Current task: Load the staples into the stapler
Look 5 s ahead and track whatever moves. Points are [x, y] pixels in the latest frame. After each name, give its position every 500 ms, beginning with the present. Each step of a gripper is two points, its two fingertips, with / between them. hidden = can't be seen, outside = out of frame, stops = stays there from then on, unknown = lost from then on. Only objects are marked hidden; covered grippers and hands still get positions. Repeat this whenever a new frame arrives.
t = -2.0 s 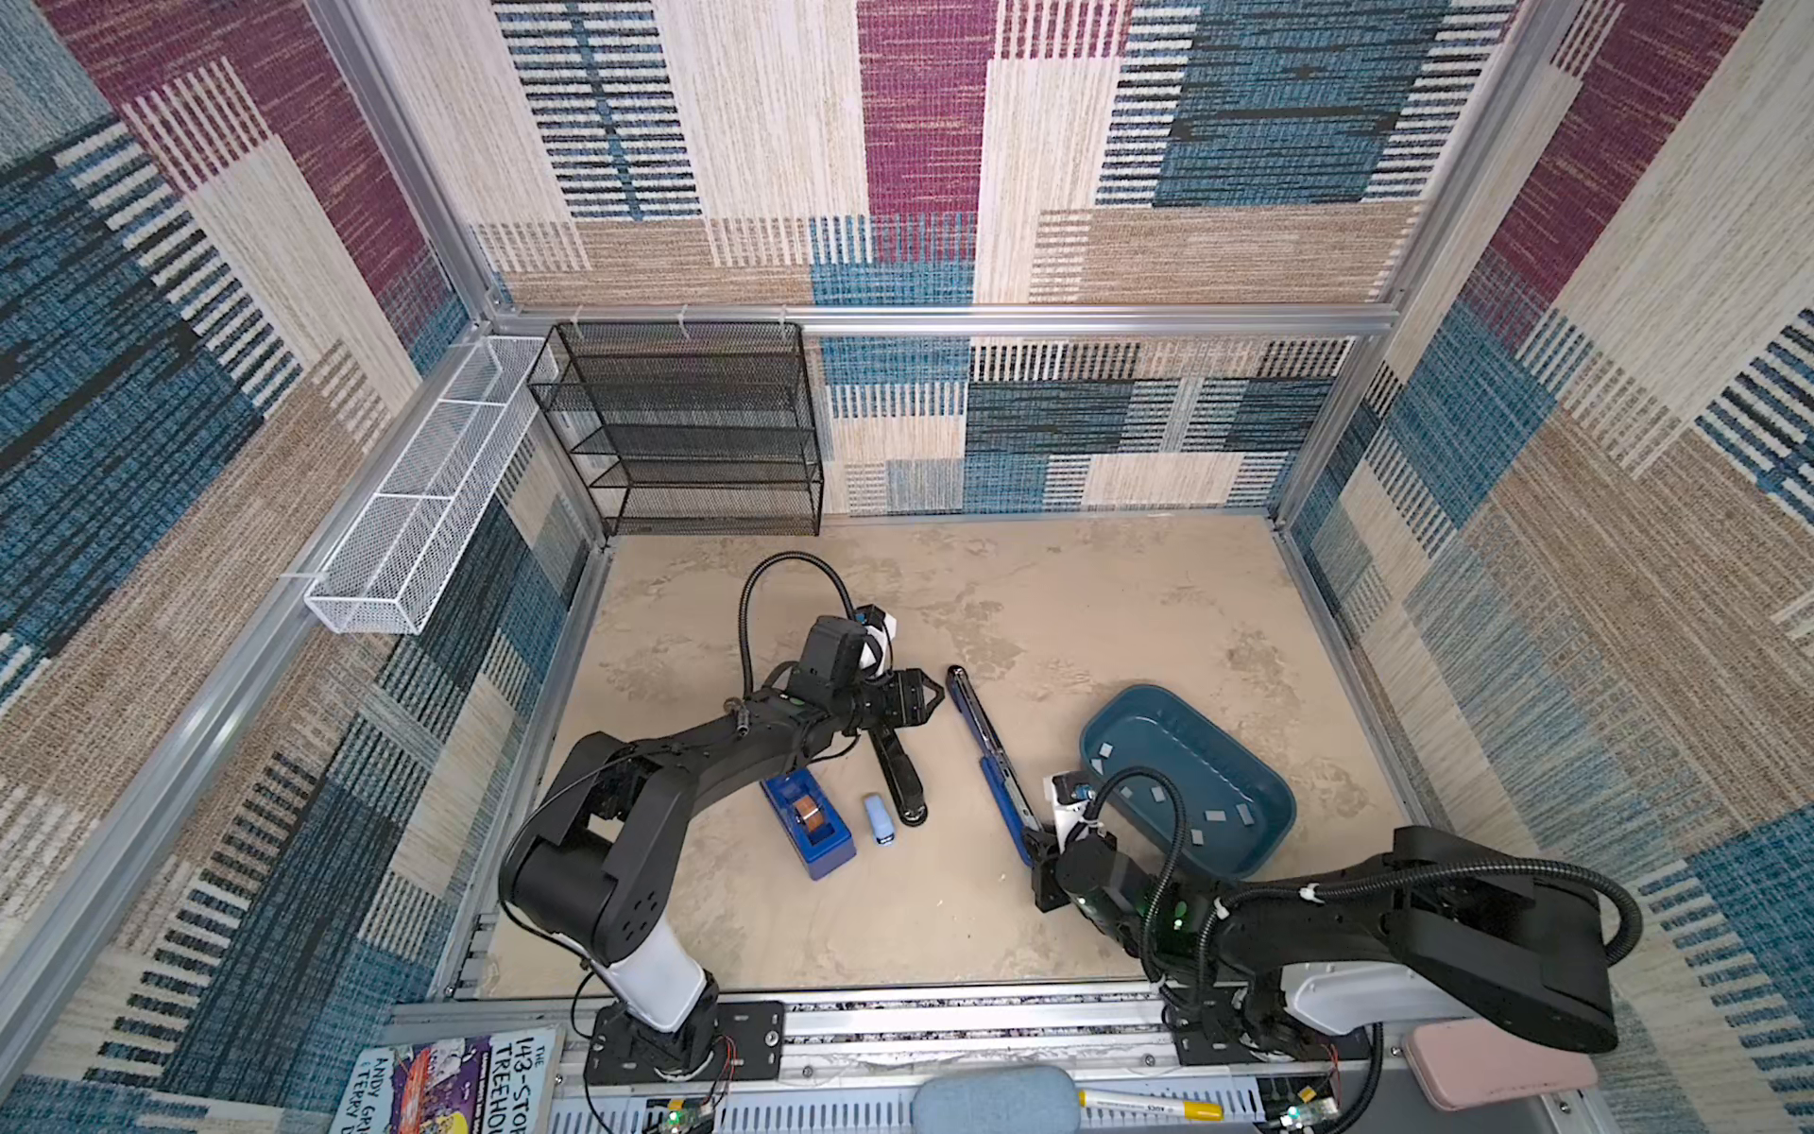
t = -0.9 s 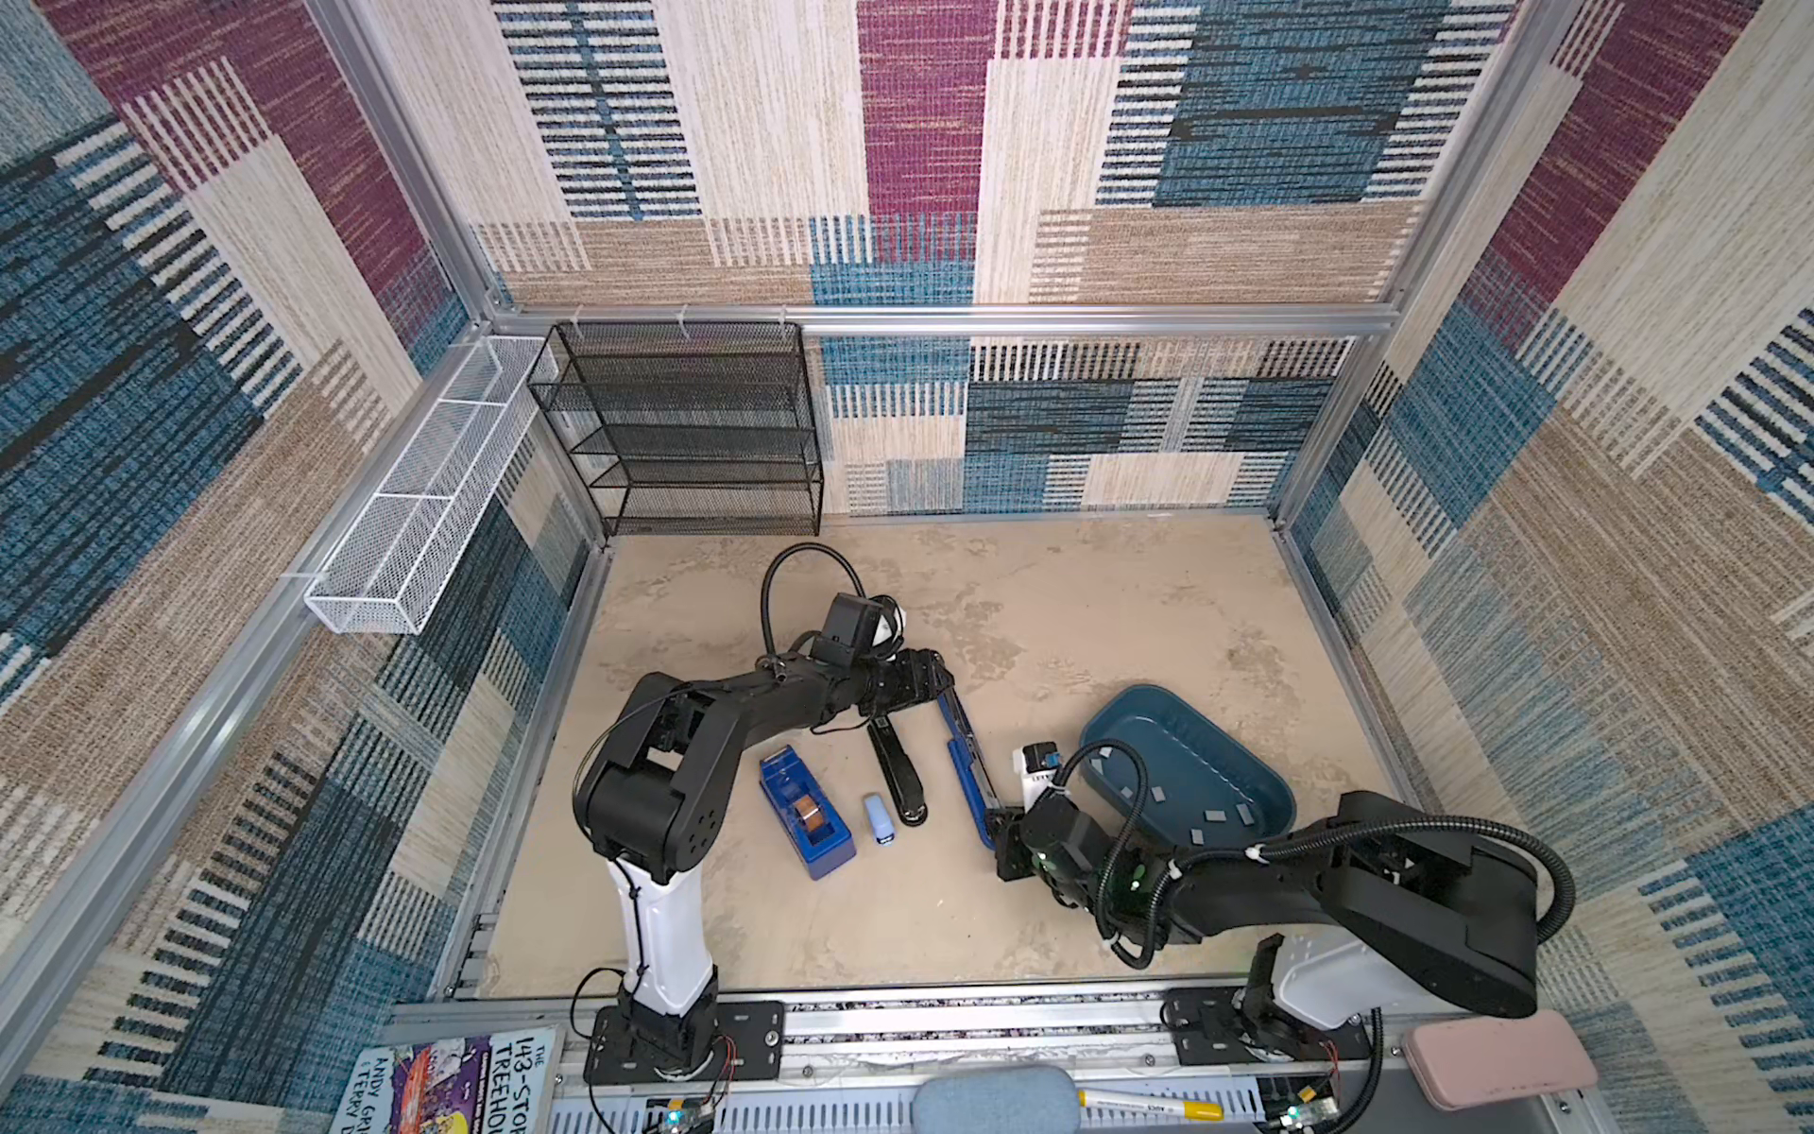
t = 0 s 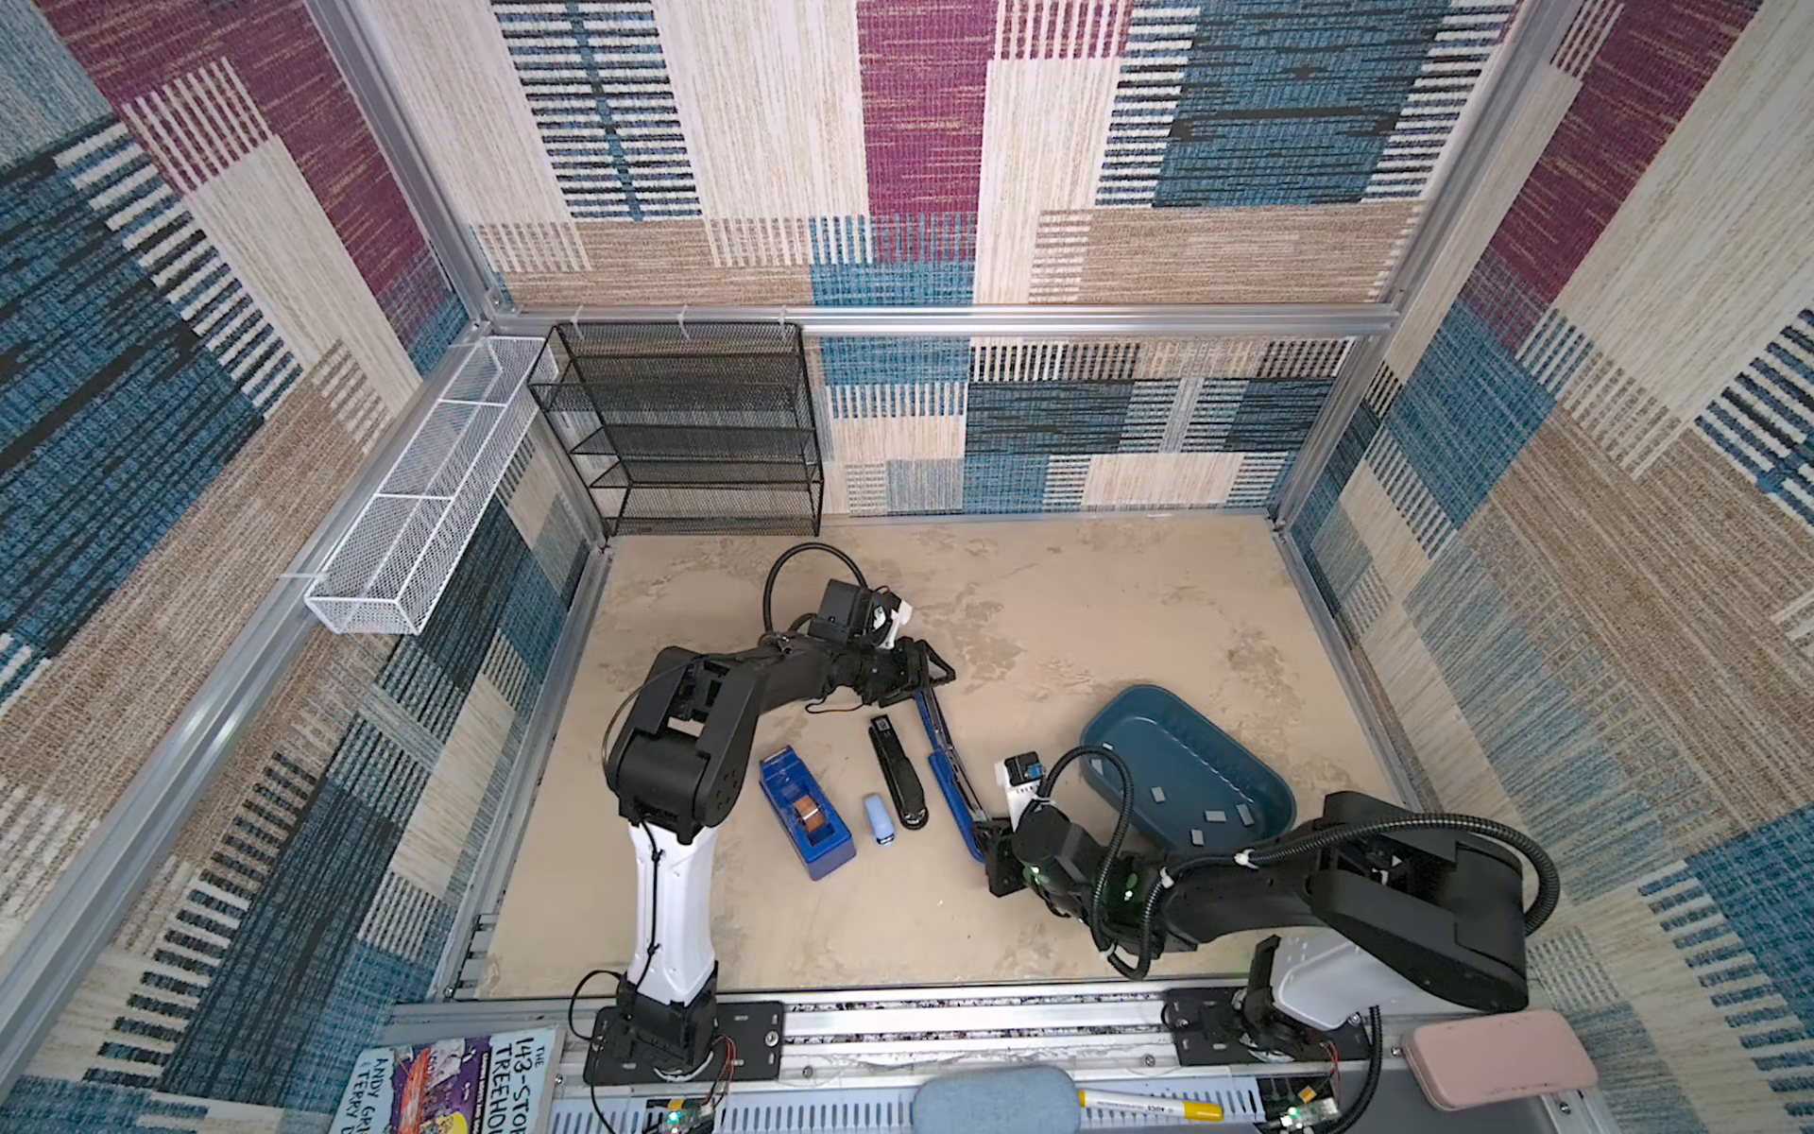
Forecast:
blue stapler: [952, 768] [950, 768] [961, 771] [964, 786] [966, 790] [966, 791] [972, 798] [980, 805] [987, 810] stops
robot's left gripper: [929, 687]/[956, 675] [928, 679]/[955, 673] [950, 685]/[981, 689] [949, 687]/[985, 700] [954, 688]/[989, 704] [956, 691]/[992, 709] [970, 705]/[1006, 726] [993, 714]/[1030, 744] [996, 731]/[1035, 770] [1002, 740]/[1036, 784] [999, 735]/[1034, 785]
robot's right gripper: [973, 828]/[983, 824] [977, 828]/[986, 824] [984, 824]/[994, 819] [983, 823]/[1005, 810] [990, 837]/[1017, 819] [990, 833]/[1002, 824] [990, 829]/[998, 823] [999, 826]/[1008, 821] [1014, 821]/[1023, 817] [1023, 817]/[1032, 813] [1028, 813]/[1038, 809]

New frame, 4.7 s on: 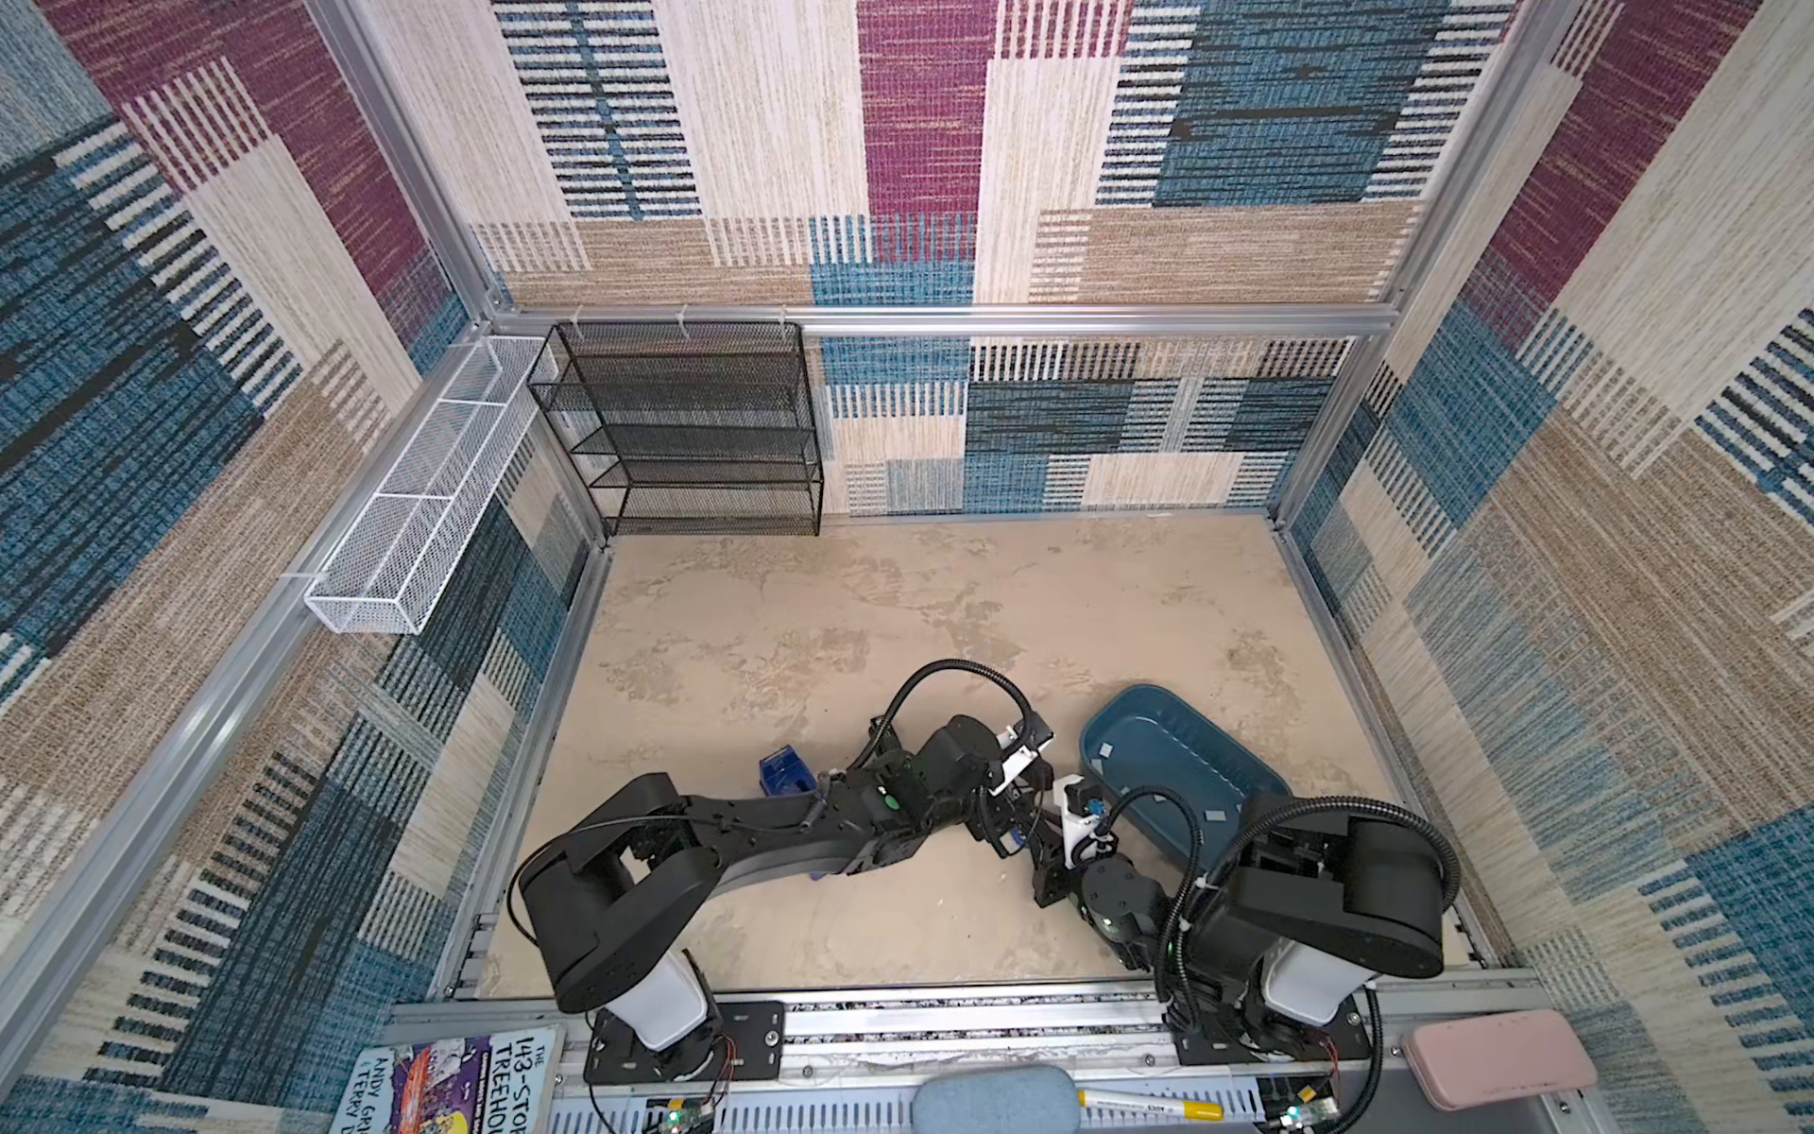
blue stapler: [998, 816] [1001, 805] [1004, 793] [1006, 782] [1006, 781] [1010, 780] [1008, 778] [1010, 777] [988, 770] [955, 760] [952, 760]
robot's left gripper: [998, 744]/[1032, 791] [990, 726]/[1026, 774] [959, 693]/[1003, 730] [943, 687]/[988, 718] [941, 685]/[986, 715] [940, 684]/[985, 714] [941, 683]/[986, 713] [940, 679]/[985, 709] [922, 674]/[969, 702] [808, 664]/[870, 671] [748, 667]/[829, 661]
robot's right gripper: [1024, 816]/[1034, 812] [1022, 815]/[1040, 808] [1010, 802]/[1050, 787] [999, 793]/[1024, 785] [1004, 793]/[1023, 787] [1011, 790]/[1026, 786] [983, 777]/[1016, 771] [991, 779]/[1047, 773] [979, 787]/[1018, 781] [937, 764]/[963, 760] [962, 714]/[1016, 713]

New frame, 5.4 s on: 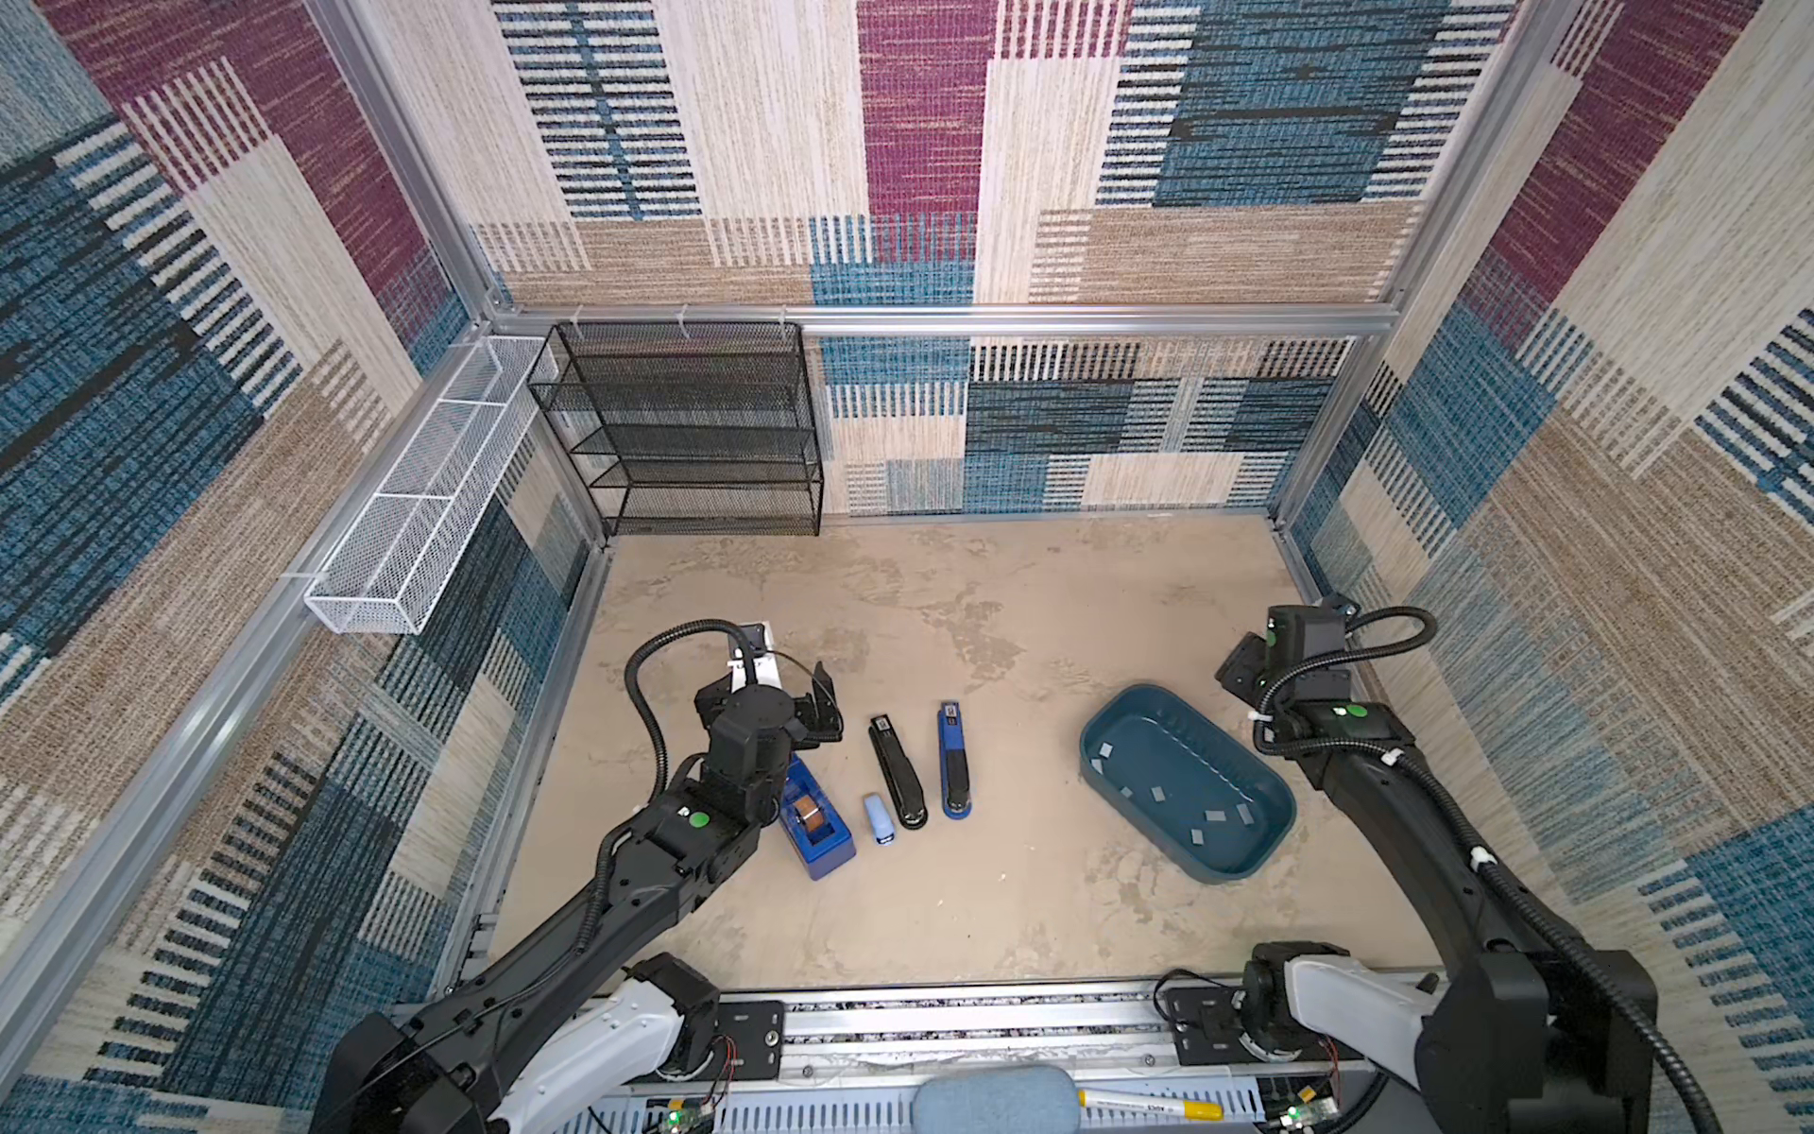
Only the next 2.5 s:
teal plastic tray: [1188, 780] [1148, 778] [1105, 777] [1077, 777] stops
robot's left gripper: [739, 674]/[819, 666] [756, 672]/[833, 669] [766, 671]/[842, 670] [750, 671]/[829, 667] [684, 688]/[761, 678] [651, 707]/[724, 693]
robot's right gripper: [1238, 650]/[1284, 680] [1266, 719]/[1308, 757] [1176, 726]/[1207, 763] [1172, 636]/[1220, 677] [1253, 701]/[1325, 741] [1225, 668]/[1298, 692]

